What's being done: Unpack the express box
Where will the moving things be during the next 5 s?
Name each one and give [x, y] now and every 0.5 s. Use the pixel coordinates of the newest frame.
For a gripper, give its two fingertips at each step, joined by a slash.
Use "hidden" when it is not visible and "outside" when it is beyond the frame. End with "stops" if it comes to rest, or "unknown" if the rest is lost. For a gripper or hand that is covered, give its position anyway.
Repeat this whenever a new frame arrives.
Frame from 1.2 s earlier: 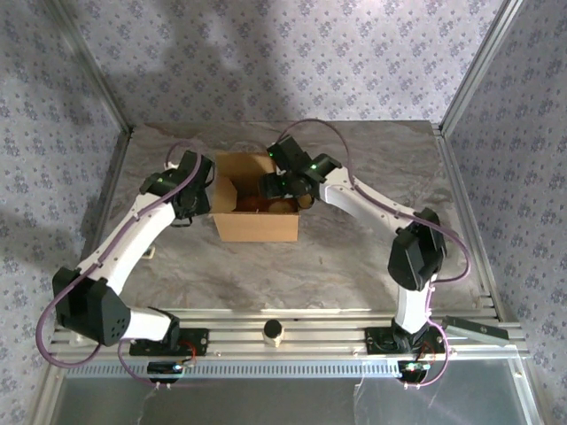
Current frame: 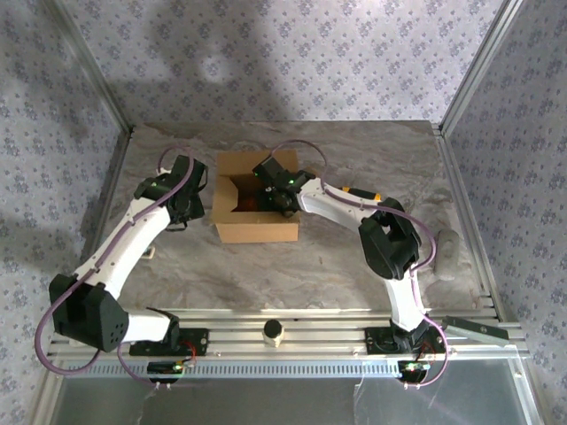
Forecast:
open cardboard box: [257, 199] [261, 201] [269, 198] stops
brown plush lion: [262, 205] [267, 203] [269, 194] [266, 187] [280, 172] [299, 155] [357, 168] [364, 214] [356, 237] [354, 241] [358, 243]
robot's left gripper: [173, 214]/[192, 209] [174, 215]/[192, 209] [174, 214]/[192, 208] [175, 213]/[192, 207] [175, 213]/[192, 207] [176, 211]/[193, 206] [176, 208]/[193, 203] [177, 208]/[194, 203] [177, 209]/[195, 203] [179, 208]/[196, 202] [174, 204]/[193, 198]
robot's right gripper: [267, 205]/[268, 205] [269, 201]/[270, 201] [268, 183]/[268, 183] [268, 173]/[269, 173] [274, 155]/[274, 155] [304, 133]/[305, 133] [375, 147]/[376, 147] [378, 202]/[378, 202] [364, 221]/[364, 221] [348, 222]/[364, 225] [343, 199]/[376, 204]

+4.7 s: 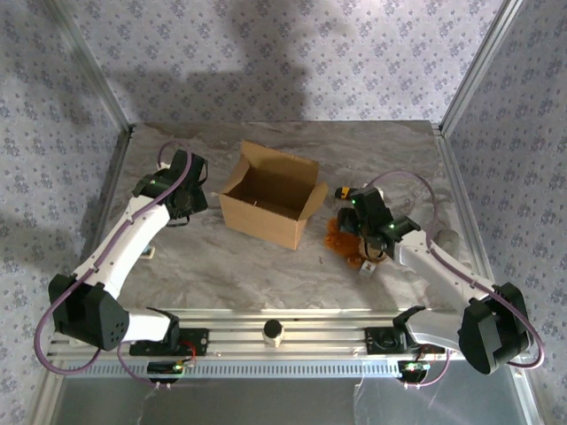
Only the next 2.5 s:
robot's left gripper: [179, 208]/[196, 202] [160, 195]/[190, 185] [144, 196]/[174, 190] [157, 205]/[185, 203] [155, 214]/[183, 209] [157, 209]/[187, 204]
robot's right gripper: [344, 218]/[366, 222] [357, 187]/[389, 193] [388, 189]/[420, 196] [392, 195]/[423, 201] [380, 204]/[411, 207] [381, 201]/[411, 203]

